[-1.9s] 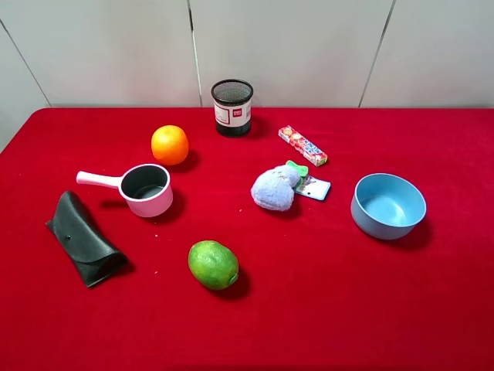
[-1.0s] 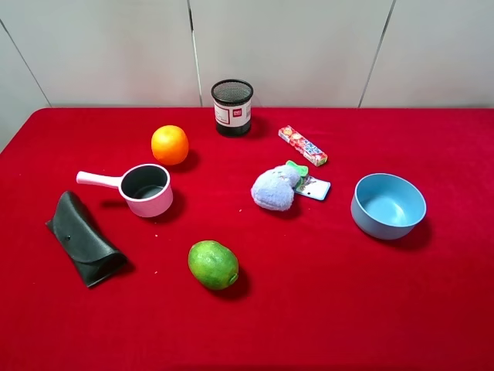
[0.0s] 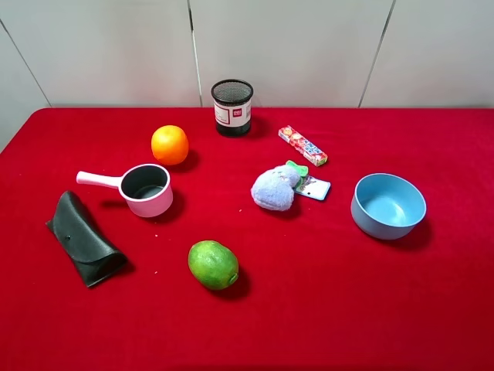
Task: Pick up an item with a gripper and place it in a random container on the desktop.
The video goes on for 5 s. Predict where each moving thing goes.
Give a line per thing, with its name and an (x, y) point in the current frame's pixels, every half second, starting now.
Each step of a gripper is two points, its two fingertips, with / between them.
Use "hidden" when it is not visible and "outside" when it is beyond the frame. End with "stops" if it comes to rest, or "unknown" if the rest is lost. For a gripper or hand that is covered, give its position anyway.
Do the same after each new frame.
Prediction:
black robot gripper: outside outside outside outside outside (129, 140)/(138, 128) (203, 144)/(212, 133) (251, 163)/(259, 154) (269, 182)/(276, 173) (278, 195)/(280, 183) (285, 203)/(275, 180)

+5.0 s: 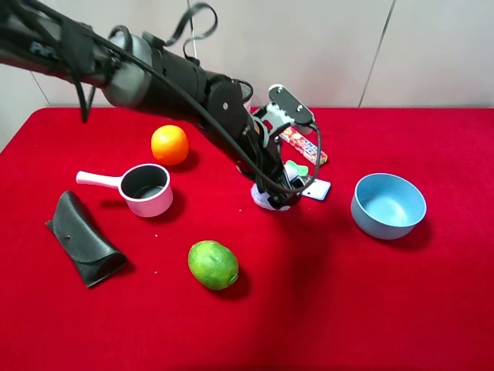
light blue plush toy with green leaves: (281, 186) (281, 186) (281, 186) (283, 188) (284, 189) (290, 178) (298, 164) (330, 143) (359, 127) (380, 135) (389, 150)
black robot gripper: (286, 203)/(274, 179) (287, 208)/(268, 178) (288, 209)/(267, 178) (289, 204)/(273, 182) (289, 202)/(276, 183) (299, 192)/(286, 173) (312, 177)/(299, 159) (348, 159)/(335, 140) (381, 145)/(367, 126) (406, 157)/(391, 137) (414, 174)/(399, 153)

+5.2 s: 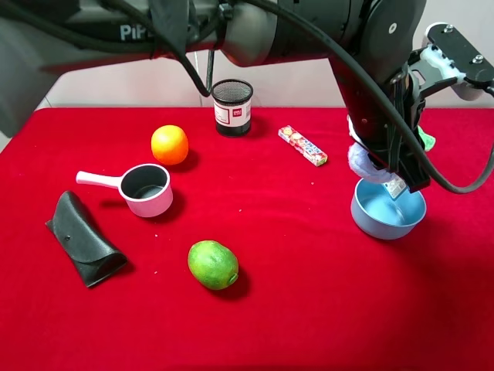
light blue plush toy with green leaves: (387, 157) (385, 166) (387, 173) (392, 180) (401, 184) (403, 188) (402, 192) (401, 197) (400, 197) (399, 198) (396, 200)
black robot gripper: (410, 181)/(396, 160) (408, 189)/(394, 168) (407, 197)/(393, 177) (410, 204)/(397, 183) (416, 206)/(403, 186) (414, 212)/(402, 191) (411, 213)/(401, 192) (406, 217)/(396, 196) (405, 216)/(395, 195) (402, 217)/(393, 195) (401, 221)/(390, 192)

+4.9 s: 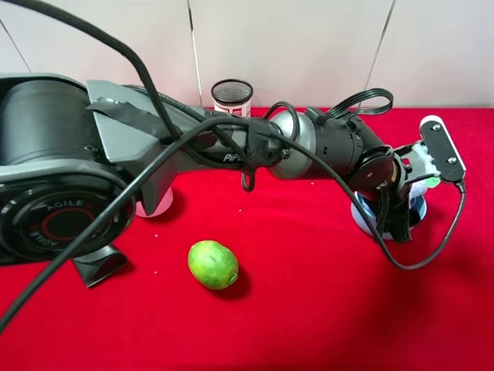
black robot gripper: (401, 221)/(391, 193) (403, 221)/(389, 189) (405, 220)/(387, 185) (419, 199)/(395, 162) (427, 160)/(397, 121) (374, 143)/(357, 102) (243, 187)/(251, 152) (141, 224)/(162, 198) (97, 246)/(107, 228) (37, 268)/(47, 250) (8, 281)/(18, 262)

